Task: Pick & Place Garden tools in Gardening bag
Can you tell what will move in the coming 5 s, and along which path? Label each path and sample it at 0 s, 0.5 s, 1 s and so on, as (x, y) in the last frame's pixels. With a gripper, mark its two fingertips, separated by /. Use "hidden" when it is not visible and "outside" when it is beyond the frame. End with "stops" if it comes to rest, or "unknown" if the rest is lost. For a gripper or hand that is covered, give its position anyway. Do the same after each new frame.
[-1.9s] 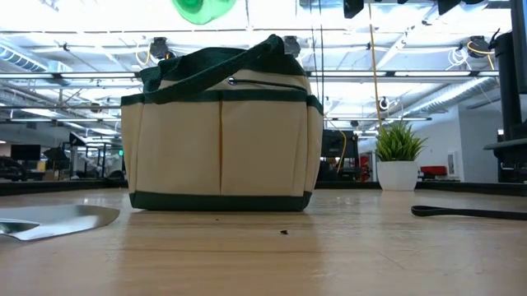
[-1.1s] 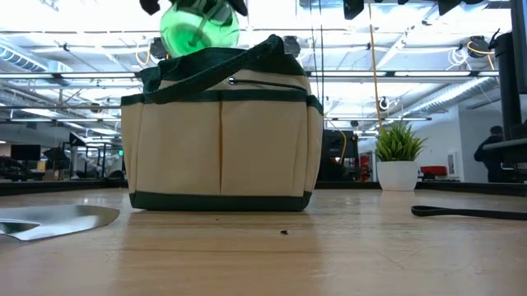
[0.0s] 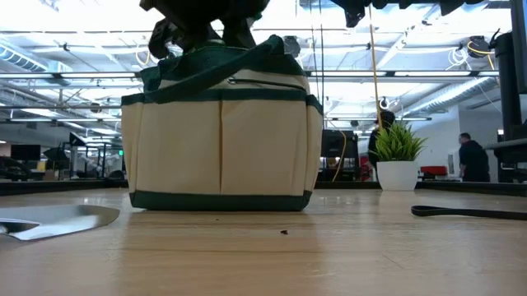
green spray bottle: (209, 66) (217, 69) (225, 72) (226, 66) (227, 64) (225, 70) (214, 75) (201, 81) (187, 87) (183, 89) (183, 89)
robot's left gripper: (241, 59)/(257, 53) (243, 60)/(260, 55) (247, 61)/(266, 54) (245, 50)/(263, 44) (237, 23)/(253, 12) (231, 27)/(247, 15) outside outside (228, 12)/outside (236, 27)/(242, 15) (180, 39)/(182, 36)

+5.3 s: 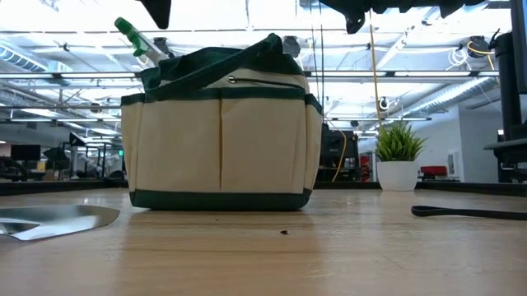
green spray bottle: (183, 89) (183, 89) (182, 91) (181, 95) (180, 96) (180, 96) (180, 96) (179, 92) (179, 74) (180, 59) (183, 50)
robot's left gripper: (159, 31)/(159, 30) (151, 35)/(162, 25) (138, 50)/(152, 39) (124, 58)/(138, 49) (128, 59)/(139, 50) (126, 65)/(136, 53) (129, 76)/(138, 59) (132, 69)/(134, 65) (131, 45)/(134, 39) (117, 26)/(121, 20) (127, 17)/(131, 11)

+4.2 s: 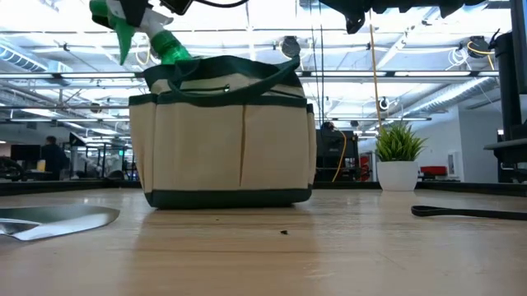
green spray bottle: (178, 65) (181, 56) (184, 47) (187, 39) (190, 39) (191, 41) (186, 44) (178, 44) (161, 59) (158, 65) (156, 66)
beige and green gardening bag: (223, 132) (220, 132) (217, 132) (214, 132) (214, 132) (214, 132) (214, 132) (213, 132) (191, 130) (182, 130) (182, 130)
robot's left gripper: (124, 35)/(127, 30) (129, 18)/(133, 12) (121, 16)/(125, 9) (143, 6)/outside (140, 2)/outside (141, 2)/outside (136, 3)/outside outside (97, 14)/(102, 9) (106, 16)/(113, 9) (105, 9)/(110, 3)
robot's right gripper: outside outside outside/(318, 7) outside/(318, 9) stops

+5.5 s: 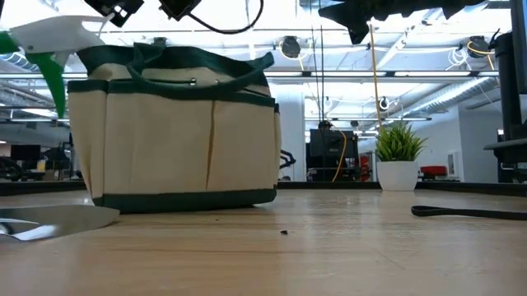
green spray bottle: (111, 95) (111, 95) (111, 95) (111, 95) (111, 95) (113, 96) (122, 99) (122, 99) (122, 99) (124, 99) (130, 99)
beige and green gardening bag: (176, 129) (176, 129) (176, 129) (176, 129) (176, 129) (178, 129) (187, 131) (187, 131) (187, 131) (189, 131) (193, 132)
robot's left gripper: (94, 1)/outside outside outside (48, 10)/outside (23, 8)/outside (36, 43)/(28, 24) (37, 30)/(31, 8) (61, 33)/(57, 17) (63, 60)/(60, 49) (65, 78)/(60, 70) (53, 87)/(51, 84)

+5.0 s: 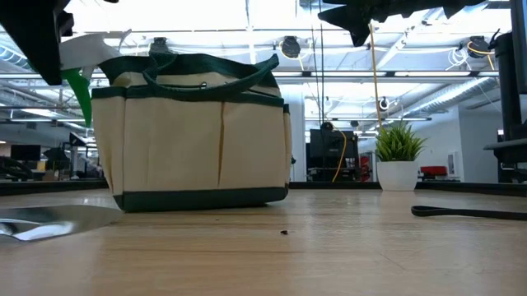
green spray bottle: (130, 99) (130, 99) (145, 72) (143, 48) (166, 25) (202, 10) (200, 9) (198, 9) (196, 8) (197, 8) (202, 8)
robot's left gripper: (53, 87)/(51, 84) (52, 84)/(50, 80) (62, 48)/(62, 41) (60, 10)/(60, 2) outside outside outside outside outside outside outside
robot's right gripper: (322, 0)/(318, 16) (322, 0)/(318, 16) (322, 0)/(318, 16) (322, 1)/(318, 17) (323, 6)/(319, 22) (324, 17)/(320, 33) outside outside outside outside outside

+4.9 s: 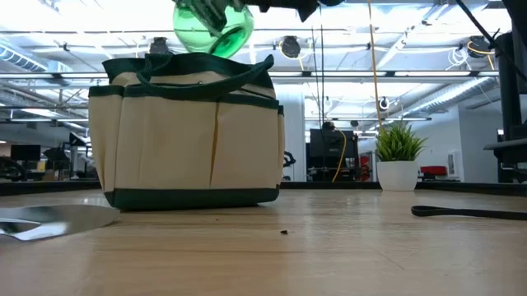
green spray bottle: (202, 8) (204, 8) (205, 7) (203, 8) (202, 9) (198, 11) (192, 15) (167, 21) (172, 29) (163, 35) (156, 39)

